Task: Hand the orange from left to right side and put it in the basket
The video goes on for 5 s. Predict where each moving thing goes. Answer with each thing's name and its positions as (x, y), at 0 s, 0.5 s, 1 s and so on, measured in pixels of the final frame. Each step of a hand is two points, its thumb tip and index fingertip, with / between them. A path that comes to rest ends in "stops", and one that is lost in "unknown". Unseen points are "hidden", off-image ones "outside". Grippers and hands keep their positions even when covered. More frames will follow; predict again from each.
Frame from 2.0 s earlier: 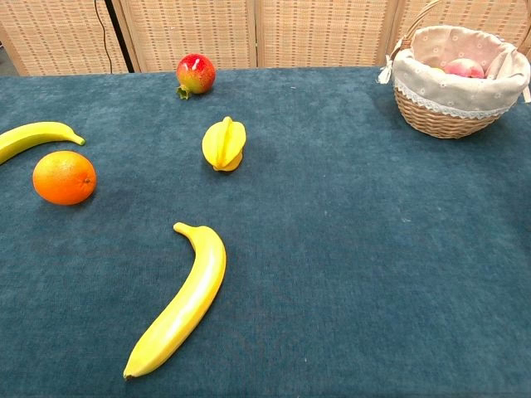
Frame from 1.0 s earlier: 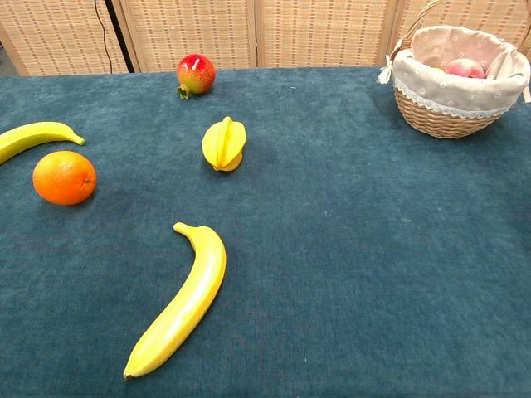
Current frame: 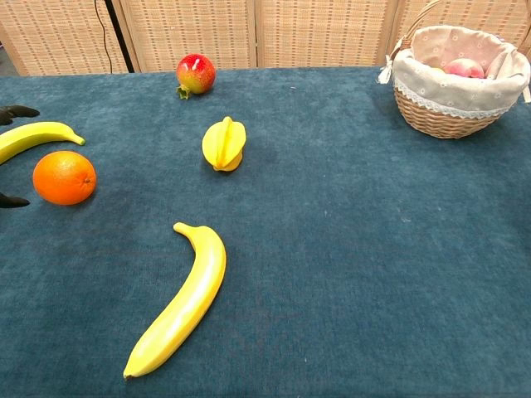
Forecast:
orange: (65, 177) (68, 174) (62, 178) (41, 189) (51, 148) (138, 95) (253, 133) (305, 156) (316, 176) (307, 172) (301, 173)
left robot hand: (29, 202)/(39, 114) (90, 198)/(100, 114) (90, 204)/(96, 151) (79, 194)/(68, 174) (92, 156)/(80, 133) (182, 111)/(174, 82) (292, 149)/(286, 124) (343, 171)/(342, 143) (354, 190)/(365, 153) (345, 192)/(371, 126) (279, 136)/(312, 43)

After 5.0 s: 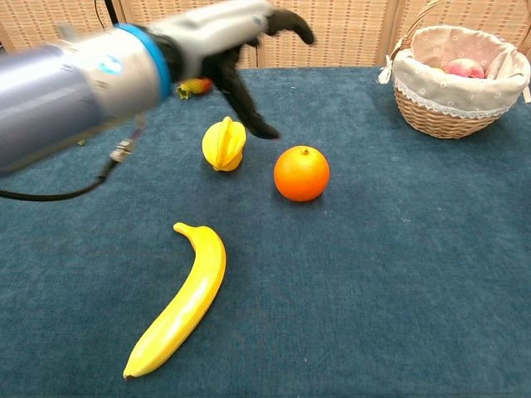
orange: (301, 173) (301, 174) (301, 174) (301, 174) (301, 174) (305, 177) (314, 184) (349, 158) (386, 102) (418, 50) (448, 19)
left robot hand: (279, 136)/(312, 43) (62, 146)/(94, 39) outside outside outside outside outside outside outside outside outside
right robot hand: outside outside (495, 246)/(453, 134) (391, 252)/(347, 150) (329, 230)/(295, 138) (307, 215)/(286, 141) (288, 221)/(281, 183) (313, 194)/(316, 159) (346, 142)/(350, 106) (379, 93)/(381, 57) (411, 63)/(411, 28)

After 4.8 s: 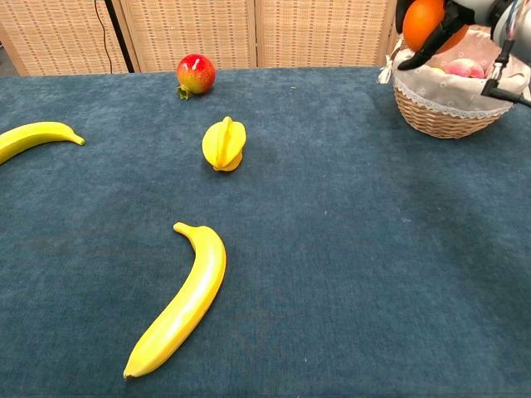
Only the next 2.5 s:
orange: (436, 23) (466, 12) hidden hidden hidden hidden
right robot hand: (398, 68)/(399, 32) (429, 56)/(430, 21) (451, 58)/(444, 8) (460, 75)/(445, 14) (459, 93)/(440, 35) outside

